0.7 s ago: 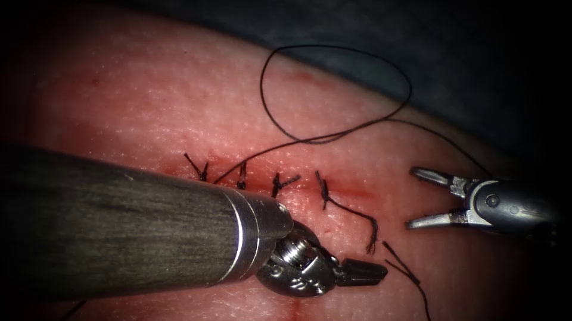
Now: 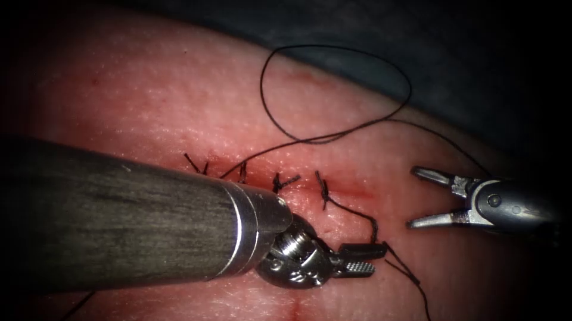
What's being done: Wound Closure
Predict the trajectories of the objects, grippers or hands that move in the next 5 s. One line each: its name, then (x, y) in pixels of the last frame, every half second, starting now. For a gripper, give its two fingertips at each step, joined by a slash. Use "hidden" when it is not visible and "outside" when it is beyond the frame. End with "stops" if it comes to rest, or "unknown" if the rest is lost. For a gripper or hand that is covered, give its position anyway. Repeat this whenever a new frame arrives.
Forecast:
short black suture tail: (367, 226) (367, 226) (367, 226) (368, 229) (369, 236) (363, 238) (353, 236) stops
left gripper: (386, 250)/(374, 269) (387, 237)/(365, 263) (389, 225)/(356, 256) (389, 222)/(359, 250) (388, 231)/(378, 243) (379, 233)/(376, 238) (366, 230)/(363, 236) stops
right gripper: (412, 170)/(408, 225) (414, 170)/(409, 224) (416, 170)/(411, 224) (418, 171)/(412, 224) (418, 172)/(413, 226) (408, 170)/(403, 222) (388, 166)/(384, 218) (351, 173)/(348, 224) (324, 178)/(324, 228) (302, 182)/(306, 231) (289, 186)/(294, 231)

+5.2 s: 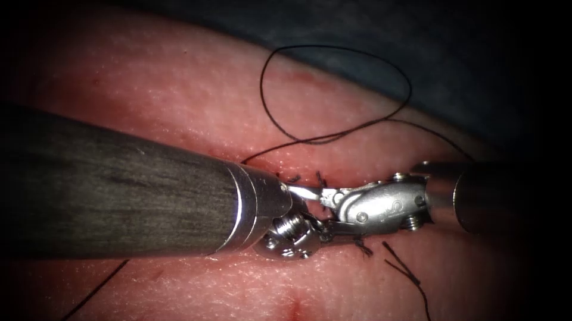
short black suture tail: (352, 236) (354, 239) (353, 242) (364, 259) (374, 283) (366, 297) (352, 304) (347, 304) (351, 302) stops
left gripper: (365, 229)/(362, 235) (366, 234)/(364, 240) (366, 237)/(363, 244) (380, 256)/(376, 265) (390, 279)/(387, 289) (387, 288)/(379, 312) (370, 279)/(357, 320) (326, 252)/(317, 311) (284, 233)/(279, 315) (234, 212)/(235, 311) (186, 199)/(199, 300)
right gripper: (287, 187)/(290, 231) (279, 218)/(280, 224) (324, 173)/(318, 218) (401, 142)/(389, 195) (453, 132)/(436, 183) (453, 136)/(434, 186) (446, 140)/(428, 191) (441, 144)/(423, 196) (425, 158)/(410, 212) (412, 171)/(399, 226) (408, 176)/(395, 232)

